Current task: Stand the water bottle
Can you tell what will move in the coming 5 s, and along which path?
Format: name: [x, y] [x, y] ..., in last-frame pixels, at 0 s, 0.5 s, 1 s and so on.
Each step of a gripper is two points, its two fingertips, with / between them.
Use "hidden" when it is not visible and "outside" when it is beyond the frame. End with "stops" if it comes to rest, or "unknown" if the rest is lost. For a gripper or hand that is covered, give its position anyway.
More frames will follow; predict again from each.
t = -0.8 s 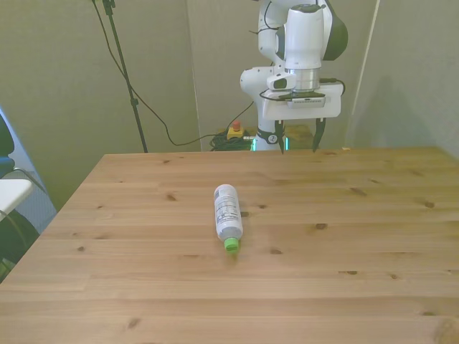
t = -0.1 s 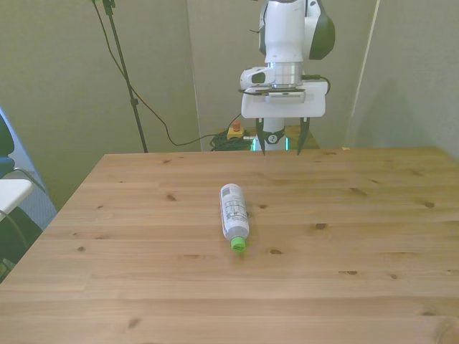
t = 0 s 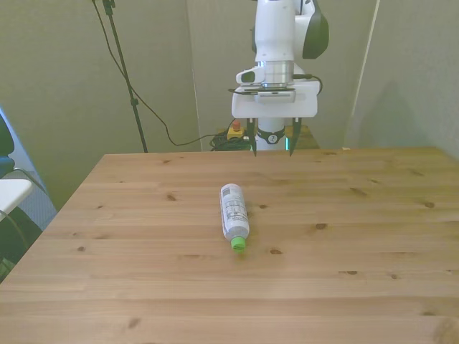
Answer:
white bottle with green cap: [235, 214] [235, 214] [235, 214] [235, 214] [235, 214] [235, 214] [233, 215] [234, 213] [262, 201] [267, 179] [255, 193]
robot gripper: [255, 157]/[290, 157] [227, 173]/[265, 175] [207, 195]/[248, 198] [215, 232]/[256, 235] [213, 246]/[253, 251] [213, 246]/[251, 251] [218, 246]/[242, 250] [222, 245]/[240, 248] [247, 212]/[265, 214] [250, 169]/[268, 172] [237, 173]/[254, 179]

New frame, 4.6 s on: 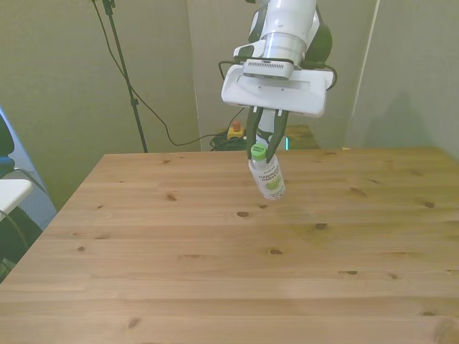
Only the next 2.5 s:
white bottle with green cap: [267, 174] [252, 197] [237, 220] [225, 238] [226, 236] [227, 235]
robot gripper: [250, 160]/[268, 163] [234, 177]/[251, 183] [218, 194]/[234, 203] [207, 206]/[223, 218] [214, 201]/[240, 214] [219, 196]/[253, 211]

